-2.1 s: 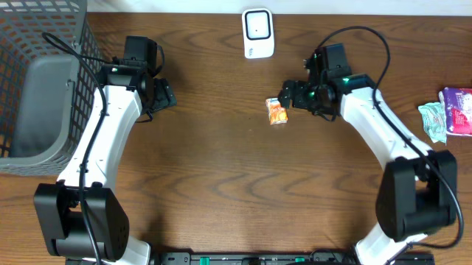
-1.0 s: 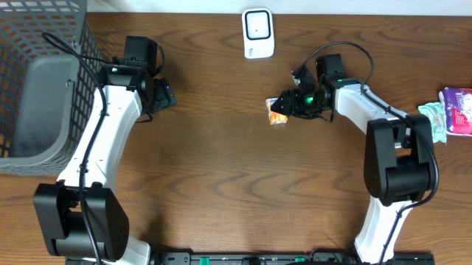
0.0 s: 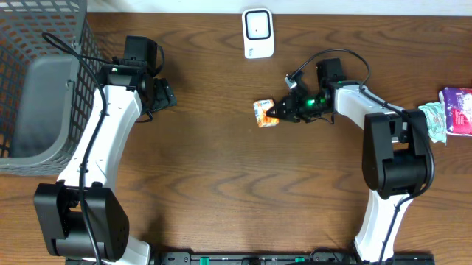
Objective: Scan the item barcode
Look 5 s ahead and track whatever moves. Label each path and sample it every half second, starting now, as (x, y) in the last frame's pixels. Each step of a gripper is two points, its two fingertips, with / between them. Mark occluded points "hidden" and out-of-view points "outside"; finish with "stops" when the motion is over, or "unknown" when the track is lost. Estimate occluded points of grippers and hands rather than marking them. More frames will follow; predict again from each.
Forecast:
small orange packet: (265, 113) (254, 118) (256, 113) (256, 86) (260, 66) (263, 64) (245, 68) (256, 73) hidden hidden hidden
robot's right gripper: (268, 114)/(268, 114) (257, 118)/(257, 118) (257, 121)/(257, 121) (254, 83)/(254, 83) (265, 65)/(265, 65) (265, 65)/(265, 65) (249, 67)/(249, 67) (259, 77)/(259, 77) (275, 67)/(275, 67) (278, 37)/(278, 37) (271, 27)/(271, 27)

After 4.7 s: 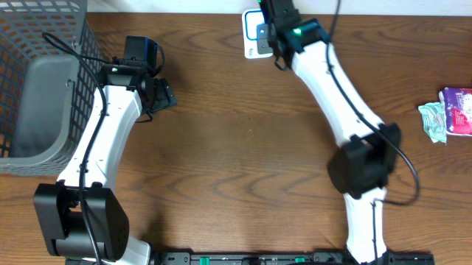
robot's right gripper: (274, 35)/(274, 35) (273, 19)/(273, 19) (265, 20)/(265, 20) (285, 28)/(285, 28) (372, 49)/(372, 49) (431, 83)/(442, 83) (421, 98)/(460, 97) (405, 74)/(447, 79) (369, 71)/(419, 76) (346, 106)/(398, 101) (344, 157)/(391, 154)

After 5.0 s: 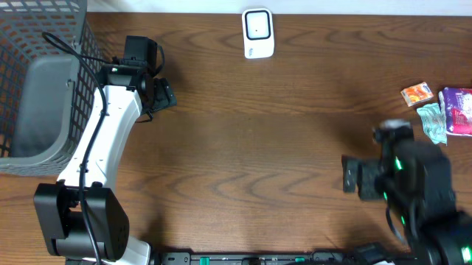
robot's right gripper: (344, 157)/(391, 154) (345, 164)/(391, 160) (345, 164)/(391, 160) (345, 164)/(391, 160) (345, 164)/(391, 160) (345, 164)/(392, 161) (358, 172)/(407, 171) (338, 160)/(381, 152) (329, 159)/(370, 149) (327, 153)/(367, 142) (326, 153)/(365, 145)

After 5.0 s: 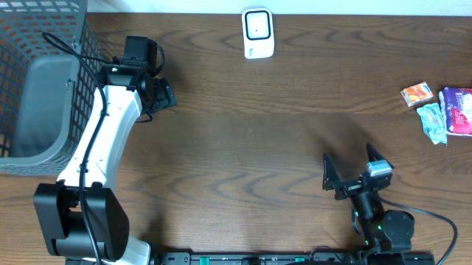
robot's right gripper: (326, 153)/(365, 145) (328, 154)/(367, 147) (330, 153)/(369, 147) (335, 152)/(375, 148) stops

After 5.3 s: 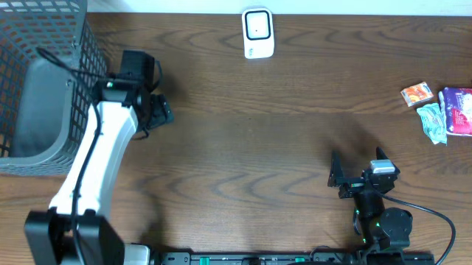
robot's left gripper: (123, 128)/(159, 116) (119, 138)/(155, 125) (134, 146)/(170, 141) (147, 150)/(182, 153) (150, 151)/(185, 157) (146, 149)/(182, 156) (141, 148)/(179, 154) (137, 149)/(175, 153) (133, 149)/(172, 152) stops

